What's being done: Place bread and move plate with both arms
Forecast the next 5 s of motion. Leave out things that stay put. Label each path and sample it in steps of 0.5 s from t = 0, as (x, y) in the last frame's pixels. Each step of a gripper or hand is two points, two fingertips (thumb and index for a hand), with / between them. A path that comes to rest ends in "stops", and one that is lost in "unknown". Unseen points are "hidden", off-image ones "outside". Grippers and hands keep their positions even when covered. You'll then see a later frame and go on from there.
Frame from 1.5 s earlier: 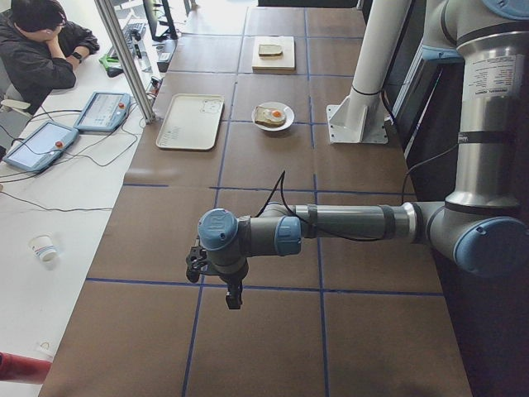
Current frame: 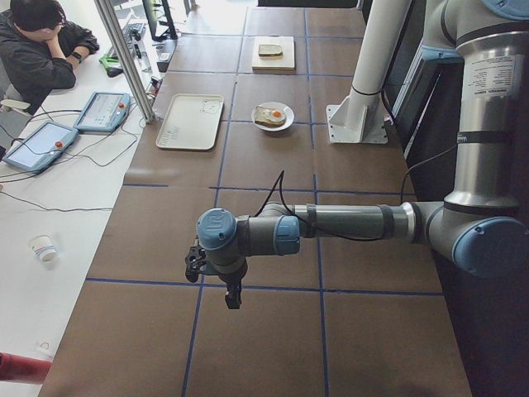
human hand on the left: (45, 34)/(60, 26) (46, 32)/(60, 23) (46, 29)/(59, 19) (46, 27)/(58, 17) (45, 26)/(56, 16) (45, 28)/(57, 19) (46, 31)/(59, 22) (46, 33)/(60, 26) stops
robot's left gripper: (239, 303)/(241, 272) (238, 302)/(241, 272) (239, 301)/(242, 270) (239, 297)/(242, 267) (239, 297)/(241, 266) (239, 297)/(242, 266) (239, 297)/(242, 266) (239, 296)/(242, 266) (238, 293)/(241, 262) stops
robot's right gripper: (269, 3)/outside (269, 3)/outside (266, 1)/outside (266, 8)/(266, 2) (268, 26)/(270, 21) (271, 39)/(272, 34) (270, 44)/(271, 38) (270, 46)/(272, 40) (271, 48)/(272, 41) stops

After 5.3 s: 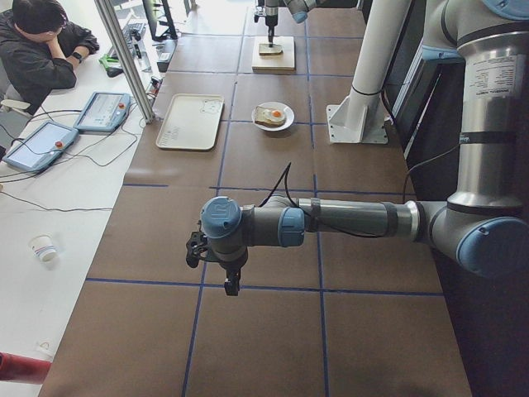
plain bread slice: (270, 50) (270, 50) (270, 50) (266, 54) (259, 62) (252, 70) (262, 87) (266, 98) (269, 107) (270, 111) (271, 111)
robot's left gripper: (237, 289)/(241, 259) (237, 289)/(241, 259) (237, 286)/(241, 256) (242, 284)/(245, 254) (244, 285)/(248, 255) (246, 286)/(249, 256) (248, 287)/(251, 257) (250, 288)/(252, 258) (250, 288)/(253, 258) (249, 287)/(252, 256) (247, 284)/(251, 254)
robot's right gripper: (272, 48)/(272, 46) (272, 47)/(272, 47) (272, 45)/(272, 45) (268, 39)/(268, 39) (256, 43)/(256, 43) (258, 67)/(258, 67) (272, 91)/(272, 91) (274, 101)/(274, 101) stops

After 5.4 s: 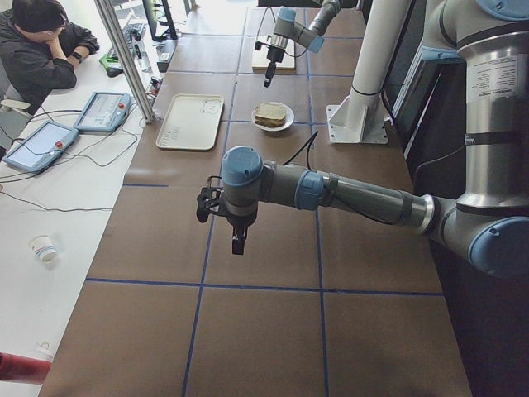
robot's left gripper: (240, 253)/(244, 224) (244, 192)/(245, 167) (239, 169)/(239, 146) (246, 155)/(243, 133) (260, 143)/(257, 125) (269, 136)/(267, 122) (272, 134)/(269, 121) (274, 134)/(271, 123) (276, 132)/(273, 122) stops
robot's right gripper: (266, 89)/(268, 87) (255, 70)/(258, 65) (251, 57)/(252, 49) (249, 39)/(247, 31) (248, 35)/(246, 27) stops

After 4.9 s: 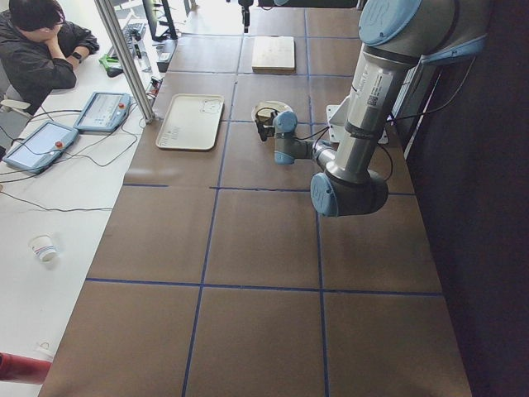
plain bread slice: (270, 111) (270, 110) (270, 110) (268, 108) (265, 105) (247, 98) (227, 90) (209, 88) (198, 97) (187, 106) (183, 111)
round white plate: (272, 116) (272, 115) (271, 114) (270, 112) (267, 109) (251, 103) (230, 96) (213, 94) (202, 103) (190, 112) (186, 117)
bread slice with fried egg: (269, 115) (269, 114) (269, 114) (267, 112) (265, 109) (248, 102) (227, 95) (210, 93) (199, 102) (188, 111) (184, 116)
robot's left gripper: (277, 130)/(275, 125) (278, 130)/(276, 124) (279, 128)/(278, 124) (276, 123)/(275, 121) (272, 115)/(272, 114) (263, 105)/(262, 104) (242, 96)/(241, 96) (221, 101)/(220, 100) (206, 108)/(206, 107) (199, 119)/(199, 118) (201, 119)/(200, 118)
robot's right gripper: (247, 34)/(245, 25) (247, 33)/(245, 25) (246, 32)/(245, 24) (246, 32)/(245, 24) (247, 31)/(246, 23) (247, 29)/(246, 20) (248, 18)/(245, 9) (249, 10)/(246, 2) stops

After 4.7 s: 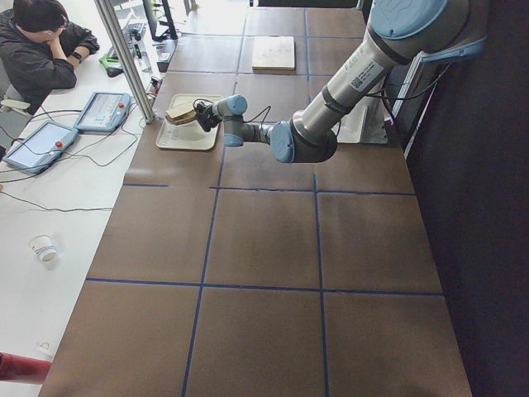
robot's left gripper: (200, 119)/(199, 119) (202, 119)/(201, 118) (217, 125)/(208, 112) (230, 120)/(222, 103) (226, 154)/(224, 136) (221, 207)/(223, 186) (220, 267)/(226, 241) (233, 305)/(239, 274) (241, 299)/(247, 269) stops
robot's right gripper: (252, 7)/outside (252, 7)/outside (252, 8)/outside (254, 8)/outside (256, 8)/outside (262, 9)/(261, 2) (264, 6)/outside (266, 6)/(266, 0) stops

